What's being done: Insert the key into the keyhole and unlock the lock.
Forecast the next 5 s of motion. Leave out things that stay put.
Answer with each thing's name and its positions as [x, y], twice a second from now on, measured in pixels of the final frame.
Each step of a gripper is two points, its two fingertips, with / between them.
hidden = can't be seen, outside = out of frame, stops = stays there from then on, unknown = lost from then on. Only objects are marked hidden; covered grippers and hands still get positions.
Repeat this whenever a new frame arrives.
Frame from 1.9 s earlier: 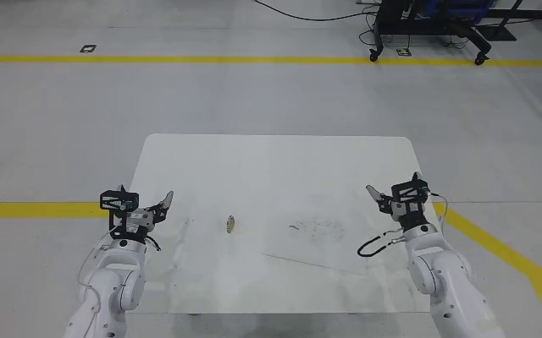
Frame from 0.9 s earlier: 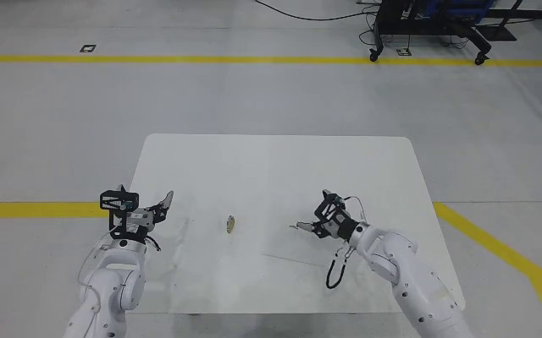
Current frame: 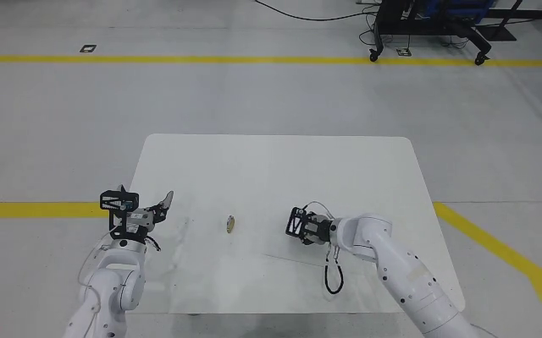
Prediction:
small silver key: [294, 226] [293, 226] [292, 223] [280, 203] [269, 200] [261, 194] [258, 188] [252, 189] [248, 192] stops
robot's left gripper: [123, 188]/[177, 194] [123, 188]/[177, 194] [123, 188]/[177, 194] [123, 188]/[177, 194] [188, 183]/[219, 196] [207, 184]/[220, 190] [225, 187]/[225, 210] [245, 196]/[248, 206] [246, 195]/[251, 204] [249, 197]/[249, 197] [244, 192]/[244, 193]
robot's right gripper: [288, 233]/[293, 218] [289, 224]/[289, 224] [289, 221]/[289, 221] [277, 201]/[277, 201] [267, 200]/[267, 200] [264, 195]/[264, 195] [260, 180]/[260, 180] [255, 182]/[255, 182] [248, 185]/[248, 185] stops

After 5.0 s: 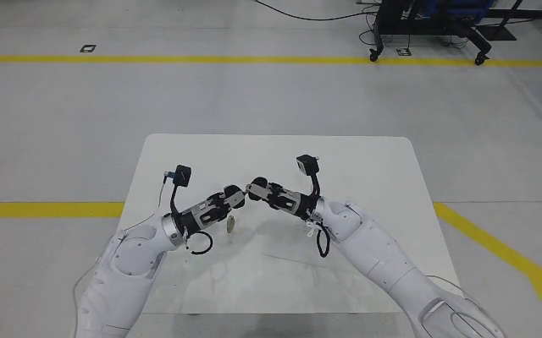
small silver key: [246, 191] [248, 205] [250, 218] [253, 231] [257, 241] [258, 243] [275, 222] [291, 202] [298, 194] stops
robot's left gripper: [244, 192]/[244, 193] [224, 178]/[224, 178] [232, 191]/[233, 191] [252, 240]/[252, 240] [253, 241]/[253, 241] [255, 243]/[255, 243] [246, 220]/[249, 233] [230, 201]/[241, 225] [203, 208]/[236, 237] [226, 217]/[238, 228] [233, 219]/[234, 220]
robot's right gripper: [249, 186]/[249, 186] [258, 194]/[251, 180] [258, 213]/[257, 194] [268, 238]/[264, 225] [261, 244]/[260, 236] [259, 245]/[259, 242] [269, 228]/[269, 228] [300, 196]/[300, 196] stops

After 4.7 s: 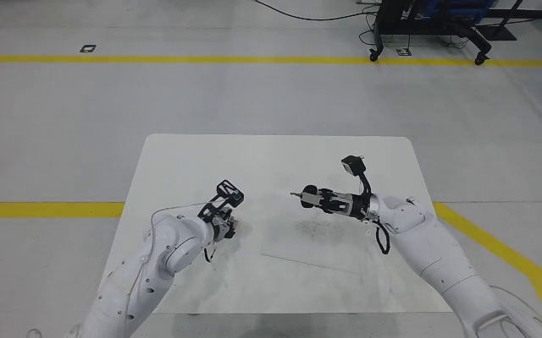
small silver key: [298, 194] [298, 194] [298, 194] [296, 193] [279, 188] [258, 180] [263, 179] [266, 174] [269, 176] [268, 191] [262, 202]
brass padlock: [231, 224] [231, 223] [231, 221] [244, 212] [262, 201] [256, 200] [246, 194] [250, 184] [256, 181] [251, 187] [253, 190]
robot's left gripper: [230, 216]/[239, 225] [231, 222]/[231, 222] [231, 220]/[232, 221] [243, 207]/[243, 207] [261, 196]/[261, 196] [255, 195]/[255, 195] [253, 185]/[253, 185] [257, 176]/[257, 176] [262, 174]/[262, 174] [258, 183]/[258, 183] [260, 181]/[260, 181]
robot's right gripper: [300, 196]/[300, 196] [300, 196]/[300, 196] [300, 196]/[300, 196] [300, 196]/[300, 196] [282, 189]/[282, 189] [261, 182]/[261, 181] [266, 180]/[266, 180] [277, 173]/[277, 173] [279, 173]/[279, 173] [272, 192]/[272, 191] [266, 197]/[266, 197]

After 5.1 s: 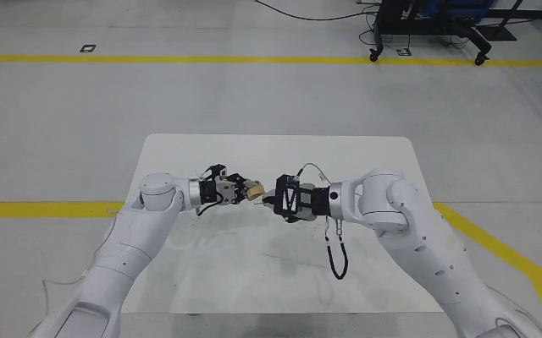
robot's right gripper: [263, 204]/[263, 204] [261, 204]/[261, 203] [261, 202]/[261, 202] [260, 202]/[260, 202] [253, 200]/[253, 199] [255, 200]/[255, 199] [259, 206]/[259, 206] [264, 203]/[264, 202] stops

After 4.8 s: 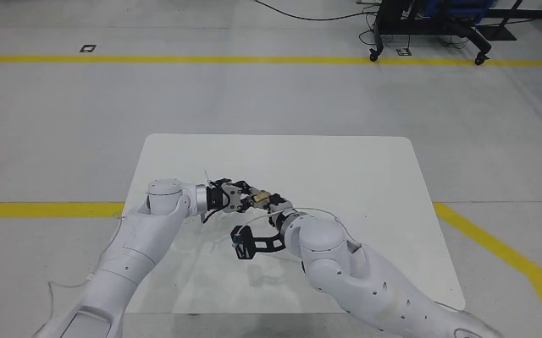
small silver key: [264, 203] [263, 203] [262, 200] [259, 195] [256, 191] [256, 190] [258, 193] [257, 191] [251, 179] stops
brass padlock: [260, 196] [258, 196] [257, 194] [255, 187] [254, 181] [253, 179] [255, 181] [253, 180] [247, 170] stops
robot's left gripper: [267, 193]/[267, 193] [268, 193]/[268, 193] [266, 190]/[266, 190] [266, 188]/[266, 188] [260, 169]/[260, 169] [261, 172]/[261, 172] [262, 174]/[262, 173] [261, 173]/[261, 173] [250, 159]/[250, 158] stops
robot's right gripper: [266, 202]/[266, 201] [264, 200]/[264, 200] [267, 223]/[265, 175] [269, 226]/[268, 171] [268, 247]/[275, 181] [247, 229]/[247, 227] [255, 202]/[255, 202] [257, 204]/[259, 192] [249, 219]/[263, 168] [248, 190]/[251, 183] [249, 196]/[256, 175]

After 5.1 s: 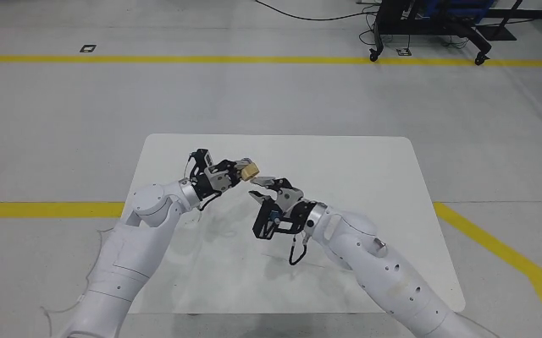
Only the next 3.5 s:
small silver key: [252, 178] [254, 179] [260, 173] [267, 171] [286, 206] [297, 225] [297, 222] [296, 220]
brass padlock: [248, 170] [249, 171] [252, 169] [256, 169] [275, 201] [287, 219] [287, 215] [288, 213]
robot's left gripper: [252, 161]/[252, 161] [253, 162]/[253, 162] [253, 162]/[253, 161] [251, 159]/[251, 159] [263, 175]/[263, 175] [284, 217]/[285, 217] [275, 222]/[289, 203] [251, 181]/[253, 177]
robot's right gripper: [249, 194]/[257, 173] [252, 180]/[253, 176] [260, 171]/[260, 171] [264, 174]/[271, 164] [307, 179]/[342, 138] [320, 177]/[356, 137] stops

